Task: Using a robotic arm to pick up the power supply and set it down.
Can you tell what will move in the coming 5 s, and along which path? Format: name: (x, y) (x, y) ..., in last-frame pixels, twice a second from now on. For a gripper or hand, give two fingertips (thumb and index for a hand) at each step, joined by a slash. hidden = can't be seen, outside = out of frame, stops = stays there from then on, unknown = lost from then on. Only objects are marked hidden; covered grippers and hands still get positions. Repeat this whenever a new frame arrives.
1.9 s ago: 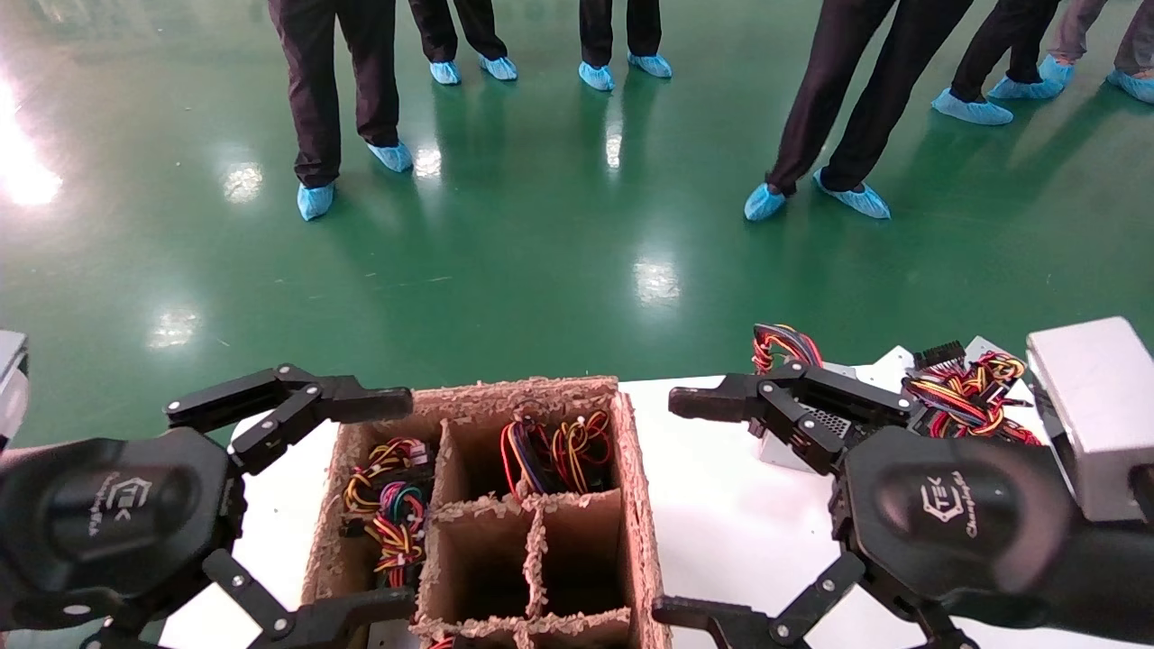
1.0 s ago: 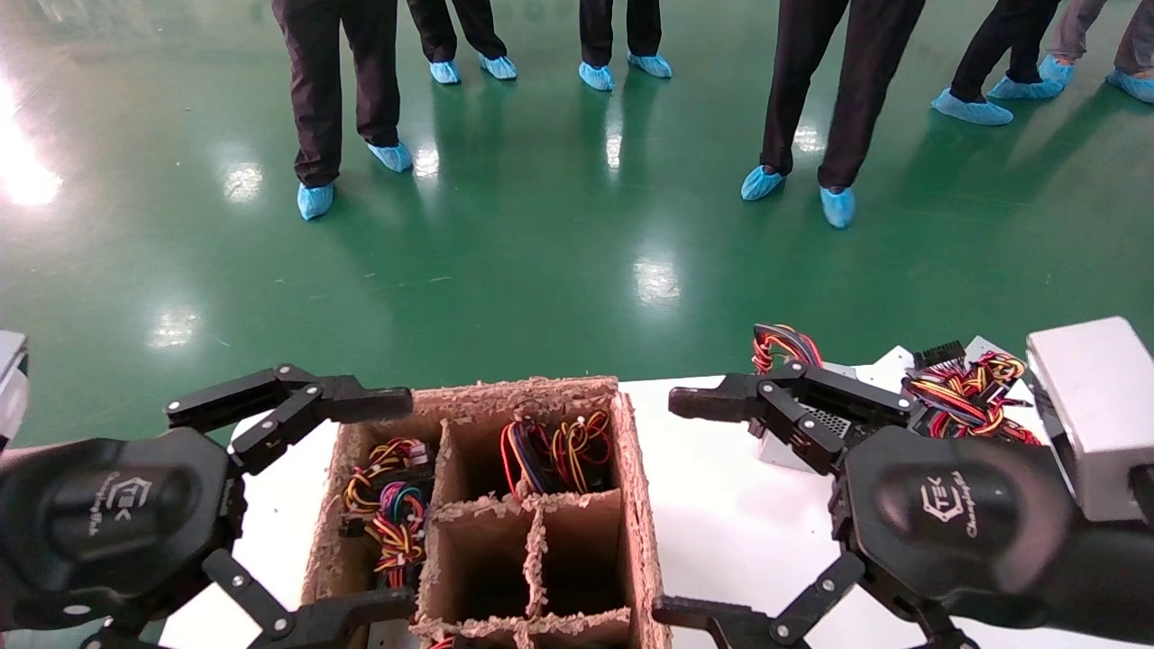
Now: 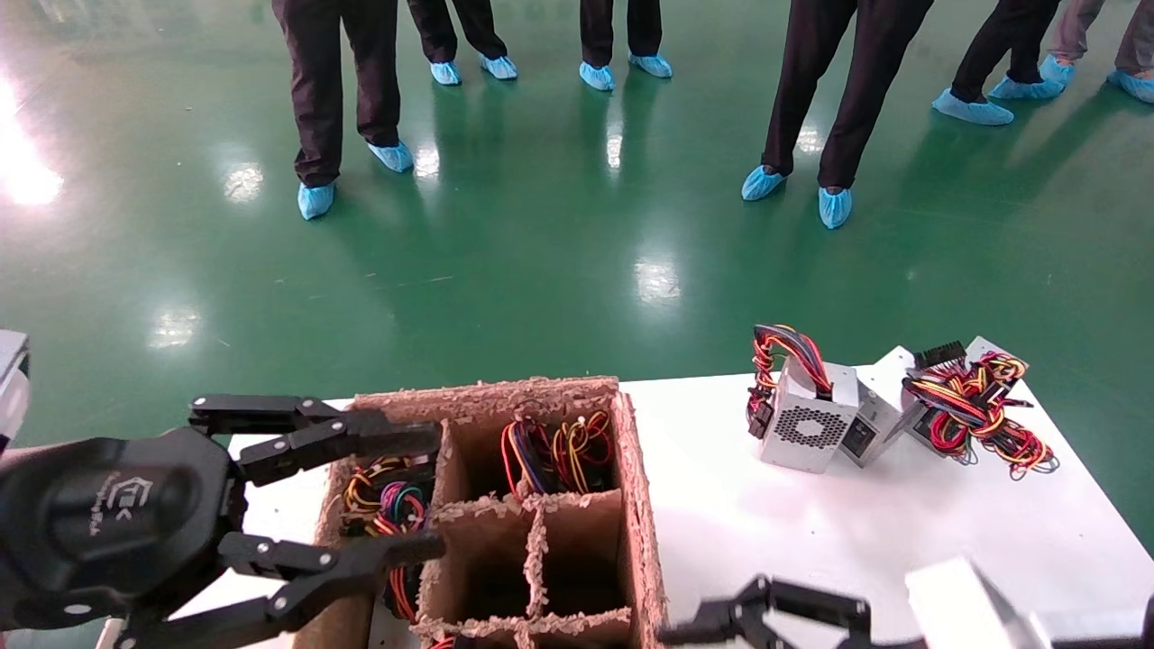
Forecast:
grey power supply with coloured cables: hidden hidden hidden hidden hidden hidden hidden hidden (617, 645) (643, 582) (710, 439)
robot's left gripper: (431, 560)/(431, 440) (443, 517)/(443, 474) (445, 500)/(445, 490) stops
robot's right gripper: outside outside outside outside outside outside outside outside outside (779, 530)/(772, 515) (857, 249)/(852, 244)

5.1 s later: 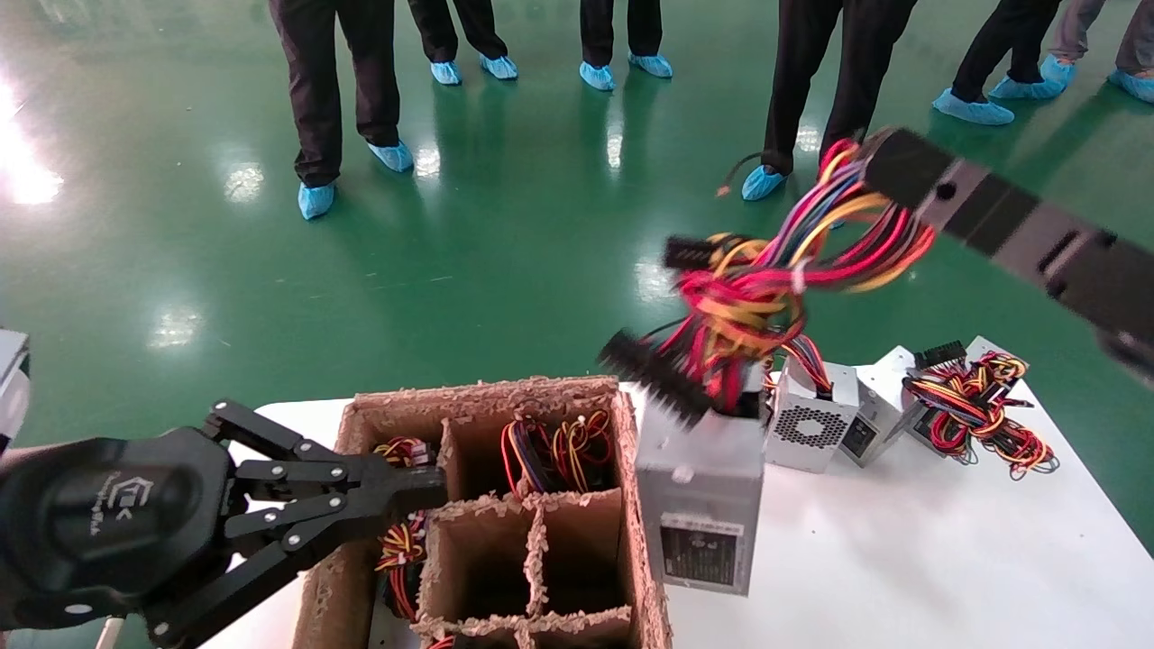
grey power supply with coloured cables: (725, 407) (801, 389) (831, 446) (844, 482) (874, 513) (882, 504) (875, 480) (851, 468) (837, 461) (822, 454) (819, 451)
human hand on the left: outside outside outside outside outside outside outside (194, 4)/(187, 10) (207, 8)/(200, 15) (219, 13)/(213, 21) (247, 13)/(243, 22)
robot's right gripper: (875, 220)/(870, 216) (945, 208)/(942, 206) (946, 304)/(945, 303) (950, 371)/(950, 370) (970, 409)/(971, 409) (974, 408)/(975, 408) (952, 389)/(954, 390) (940, 368)/(941, 369) (919, 354)/(921, 356) (896, 357)/(898, 358) (908, 388)/(910, 389)

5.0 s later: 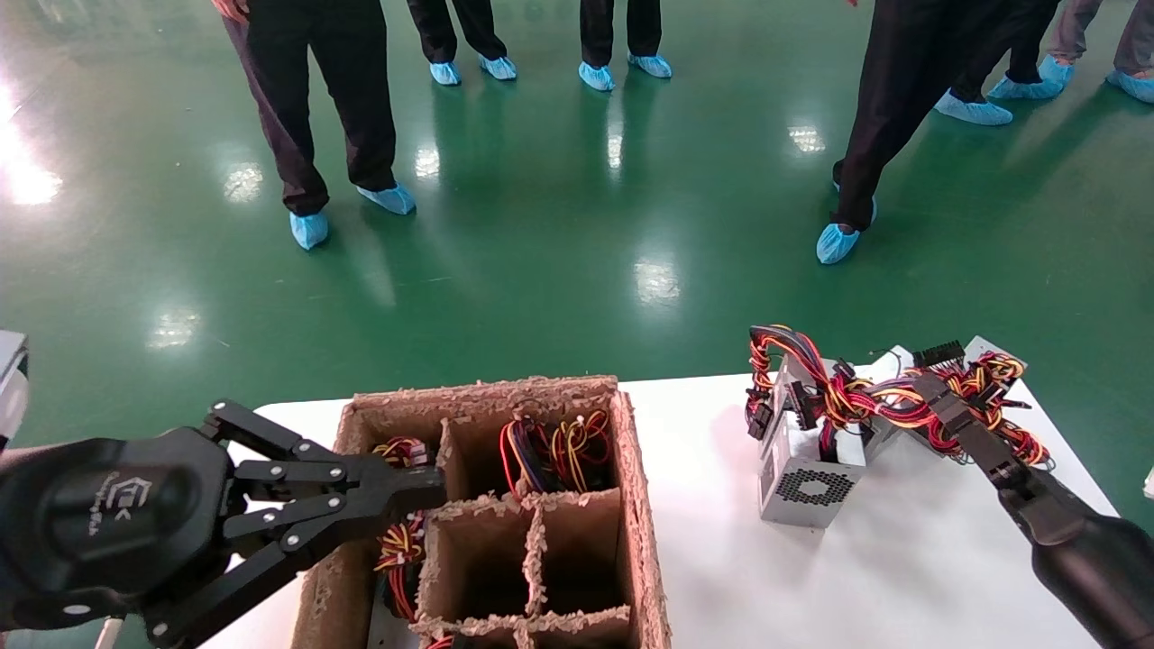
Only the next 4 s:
human hand on the left: (247, 13)/(243, 22) (231, 40)/(225, 50) (251, 67)/(247, 79) (215, 64)/(211, 76) (229, 44)/(225, 55) (215, 28)/(213, 41) (249, 15)/(233, 26) outside (236, 20)/(233, 32)
human hand on the right: (856, 0)/(853, 5) (862, 16)/(858, 27) (871, 18)/(865, 27) (886, 20)/(881, 29) (897, 17)/(891, 27) stops
robot's left gripper: (445, 500)/(445, 490) (445, 500)/(445, 490) (445, 500)/(445, 490) (445, 500)/(445, 490) (445, 500)/(445, 490) (445, 500)/(445, 490) (445, 503)/(445, 487) (440, 532)/(440, 462) (423, 576)/(425, 429)
robot's right gripper: (908, 388)/(910, 389) (909, 392)/(911, 394) (904, 386)/(913, 390) (903, 368)/(922, 372) (885, 341)/(909, 334) (820, 336)/(842, 303) (748, 394)/(767, 317) (689, 516)/(703, 384) (670, 634)/(672, 463)

